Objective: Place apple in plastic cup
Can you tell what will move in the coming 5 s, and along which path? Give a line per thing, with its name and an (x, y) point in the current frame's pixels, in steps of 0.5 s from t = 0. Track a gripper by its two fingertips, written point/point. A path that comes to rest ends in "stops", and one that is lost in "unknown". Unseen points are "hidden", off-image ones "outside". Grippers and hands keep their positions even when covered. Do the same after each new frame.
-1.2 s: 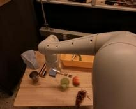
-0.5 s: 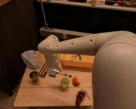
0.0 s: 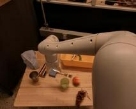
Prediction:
robot's right gripper: (45, 71)/(59, 69) (45, 71)/(59, 69) (46, 70)/(59, 69) (54, 57)/(67, 57) (66, 52)/(79, 53) (76, 59)/(87, 64) (79, 60)/(91, 66) (76, 63)/(87, 69) (71, 67)/(83, 72) (71, 70)/(82, 75) (70, 74)/(81, 80)

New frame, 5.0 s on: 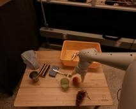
red apple: (76, 81) (76, 81) (77, 81) (76, 80) (75, 78) (72, 71) (66, 72) (63, 78) (64, 80) (64, 80) (65, 80)
robot's right gripper: (70, 74)/(81, 80) (70, 76)/(82, 82) (70, 77)/(81, 82) (73, 79)/(77, 81) (74, 77)/(75, 78) (71, 69)/(72, 69) (66, 69)/(67, 70) (63, 78)/(64, 78) (64, 79)/(65, 79) (64, 79)/(65, 79) (62, 79)/(69, 80)

